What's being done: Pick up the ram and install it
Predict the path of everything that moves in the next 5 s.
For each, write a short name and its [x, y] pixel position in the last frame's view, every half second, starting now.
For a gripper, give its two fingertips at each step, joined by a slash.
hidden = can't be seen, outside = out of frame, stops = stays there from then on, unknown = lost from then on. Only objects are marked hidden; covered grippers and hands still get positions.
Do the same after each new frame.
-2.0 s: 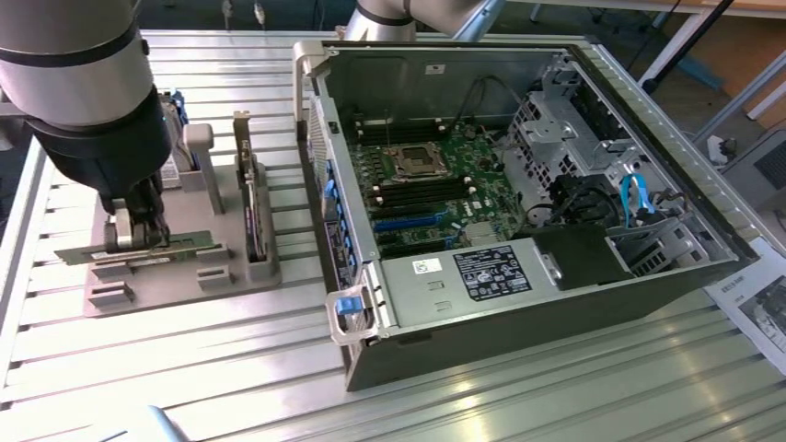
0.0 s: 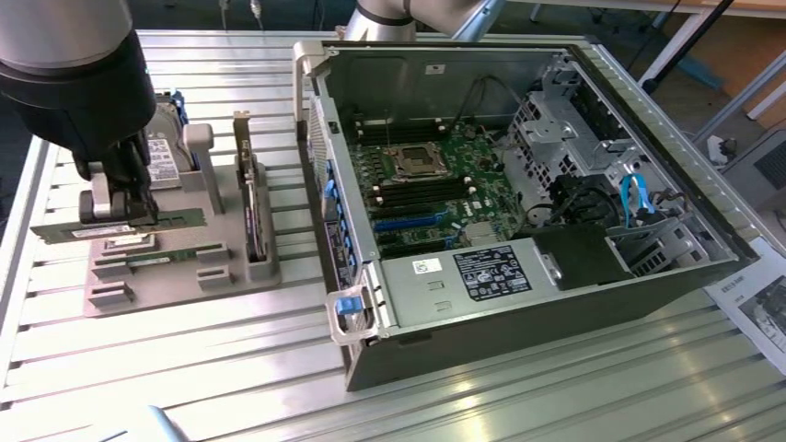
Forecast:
green RAM stick: [119, 226] [116, 221] [113, 217] [110, 212] [106, 205] [101, 196] [96, 187] [91, 179] [86, 172] stops
black two-finger gripper: [142, 226]/[142, 222] [140, 221]/[140, 218] [137, 217]/[137, 213] [135, 212]/[135, 208] [131, 204]/[131, 201] [125, 195]/[125, 191] [120, 186]/[120, 182] [114, 176]/[114, 173] [109, 169]/[109, 166] stops

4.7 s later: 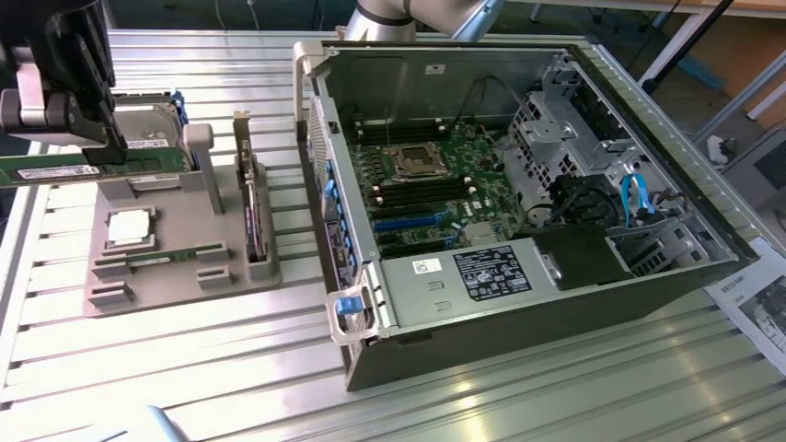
green RAM stick: [86, 167] [87, 167] [94, 167] [107, 166] [119, 165] [132, 164] [145, 163] [158, 162] [170, 161] [181, 161] [191, 160]
black two-finger gripper: [107, 165]/[107, 161] [109, 165]/[109, 161] [119, 164]/[119, 160] [135, 163]/[135, 159] [147, 162]/[147, 159] [160, 162]/[160, 158] [172, 161]/[172, 157] [185, 160]/[185, 156] [198, 159]/[198, 155] [209, 158]/[209, 155] [218, 158]/[218, 154]

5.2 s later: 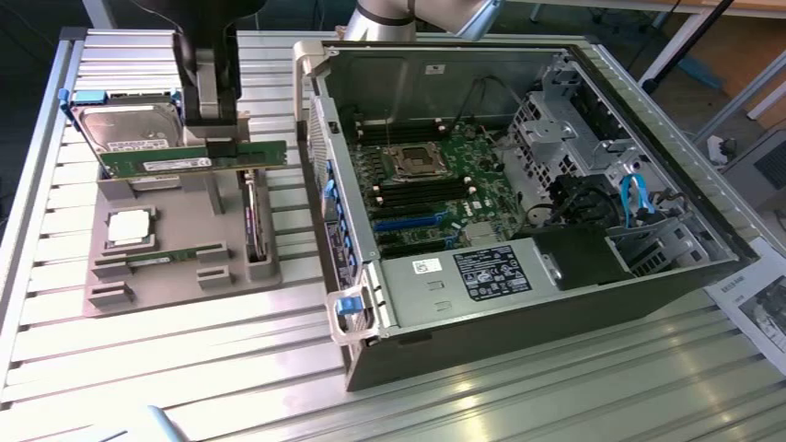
green RAM stick: [195, 160] [207, 158] [226, 158] [246, 156] [264, 154] [281, 153] [299, 153] [314, 152] [328, 151] [345, 150] [359, 150]
black two-finger gripper: [222, 157]/[222, 153] [234, 156]/[234, 152] [253, 155]/[253, 151] [273, 153]/[273, 150] [291, 152]/[291, 148] [308, 151]/[308, 147] [325, 150]/[325, 146] [340, 149]/[340, 146] [354, 149]/[354, 145] [370, 148]/[370, 144] [384, 147]/[384, 143]

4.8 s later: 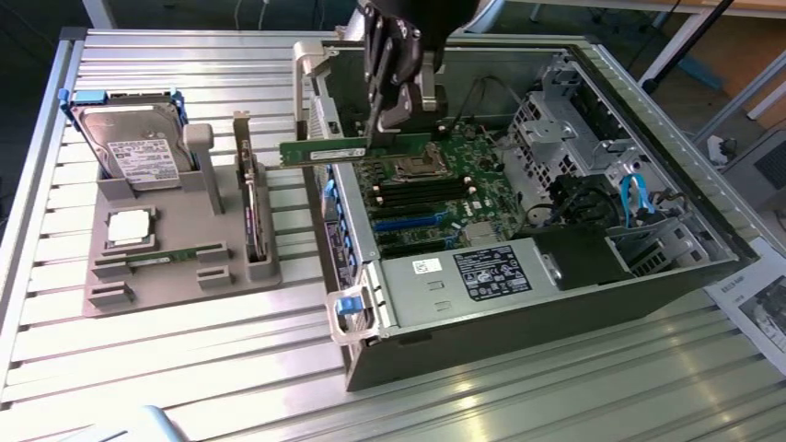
green RAM stick: [355, 150] [366, 149] [376, 149] [387, 148] [399, 147] [410, 146] [423, 145] [435, 144] [448, 143] [461, 142] [475, 141]
black two-finger gripper: [379, 147]/[379, 144] [391, 147]/[391, 143] [402, 146]/[402, 143] [412, 145]/[412, 142] [422, 145]/[422, 141] [434, 144]/[434, 140] [447, 143]/[447, 139] [460, 142]/[460, 138] [473, 141]/[473, 137] [487, 140]/[487, 136] [500, 139]/[500, 135]

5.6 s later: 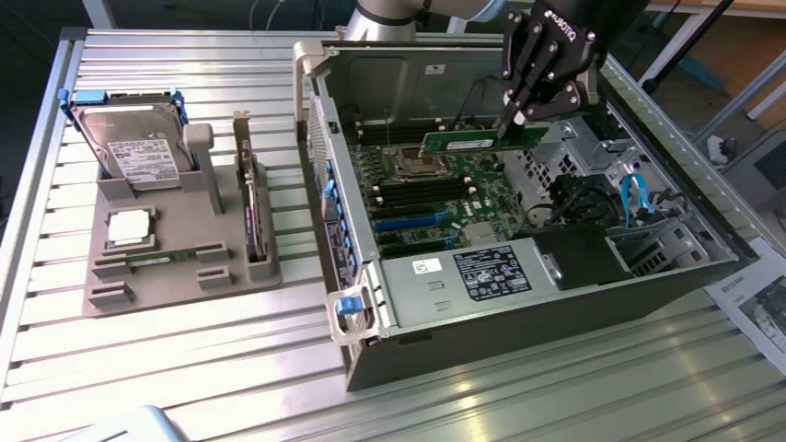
green RAM stick: [484, 140] [483, 141] [481, 144] [479, 147] [476, 151] [475, 153] [474, 153] [474, 152] [471, 148] [469, 144] [466, 140]
black two-finger gripper: [508, 138]/[508, 134] [507, 139]/[507, 135] [505, 141]/[505, 138] [502, 145]/[502, 141] [499, 150]/[499, 146] [498, 152]/[498, 148] [497, 152]/[497, 148] [496, 151]/[496, 147] [493, 147]/[493, 143] [490, 142]/[490, 139] [487, 138]/[487, 134]

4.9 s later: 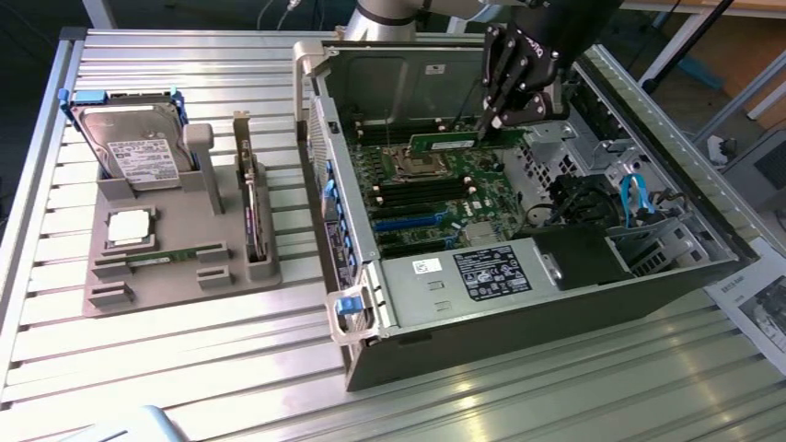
green RAM stick: [467, 141] [464, 137] [462, 132] [459, 128] [457, 124] [454, 121] [452, 119] [452, 119] [452, 120] [449, 126] [447, 133]
black two-finger gripper: [488, 139]/[488, 135] [485, 135]/[485, 131] [482, 131]/[482, 127] [479, 126]/[479, 123] [476, 122]/[476, 118] [474, 119]/[474, 115] [472, 117]/[472, 113] [472, 117]/[472, 113] [471, 118]/[471, 114] [469, 124]/[469, 120] [466, 130]/[466, 126]

